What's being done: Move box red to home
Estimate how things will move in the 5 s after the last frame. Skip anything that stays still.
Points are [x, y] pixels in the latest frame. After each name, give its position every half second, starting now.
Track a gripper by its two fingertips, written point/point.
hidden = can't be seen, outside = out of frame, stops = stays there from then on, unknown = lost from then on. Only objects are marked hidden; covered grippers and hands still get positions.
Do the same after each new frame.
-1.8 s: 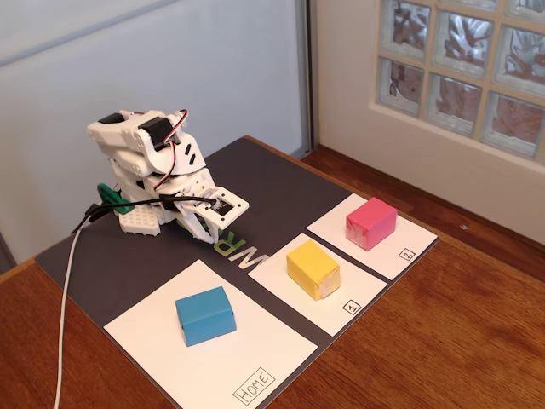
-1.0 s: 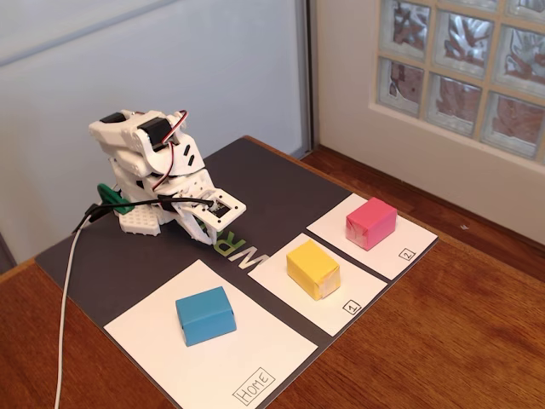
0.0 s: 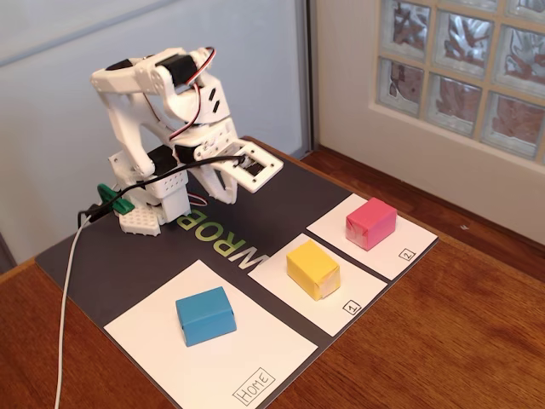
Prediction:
gripper: [235, 203]/[235, 203] [261, 201]/[261, 201] [287, 212]/[287, 212] [304, 212]/[304, 212] [328, 203]/[328, 203] [346, 215]/[346, 215] [368, 206]/[368, 206] [369, 202]/[369, 202] [373, 198]/[373, 198] [375, 198]/[375, 198] [369, 200]/[391, 210]

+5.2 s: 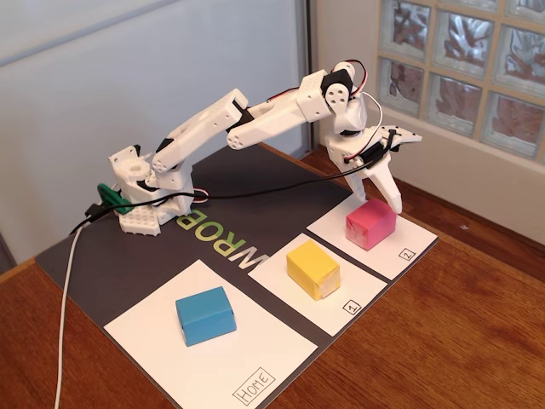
gripper: [366, 199]/[398, 215] [363, 191]/[404, 210] [354, 191]/[393, 213] [351, 192]/[385, 213] [348, 195]/[378, 214] [347, 192]/[385, 216] [344, 203]/[381, 229] [344, 213]/[381, 240] [342, 218]/[378, 246] [352, 219]/[385, 243] [357, 221]/[377, 234]

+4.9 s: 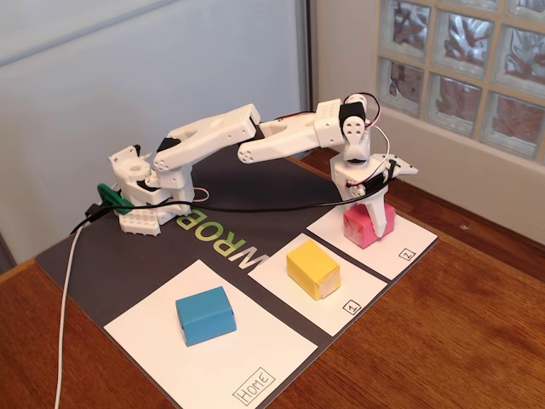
red box: [369, 222] [370, 222] [371, 218] [372, 204] [375, 189] [367, 184] [338, 182] [305, 179] [263, 180] [234, 198] [220, 214]
gripper: [357, 221]/[377, 235] [359, 221]/[376, 232] [359, 221]/[376, 232] [362, 206]/[380, 215] [361, 190]/[378, 199] [354, 190]/[367, 201] [323, 188]/[332, 200] [291, 181]/[300, 194] [248, 182]/[255, 196] [229, 199]/[235, 214] [215, 216]/[221, 230]

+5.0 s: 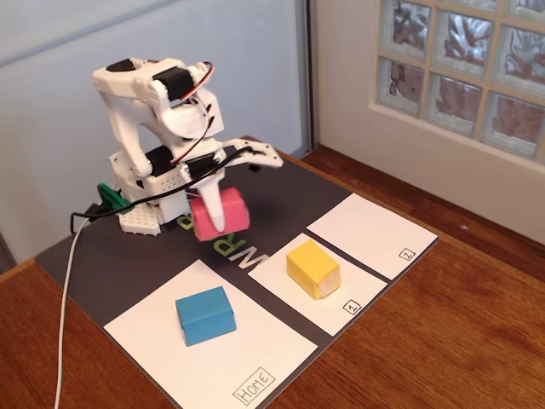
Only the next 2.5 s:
red box: [220, 214] [204, 238] [189, 261] [180, 281] [191, 291] [192, 284]
blue box: [206, 315] [206, 315] [206, 315] [206, 315] [211, 326] [213, 333]
gripper: [215, 216]/[221, 230] [200, 239]/[198, 254] [192, 262]/[190, 279] [182, 280]/[177, 299] [195, 289]/[189, 308] [194, 282]/[190, 302]

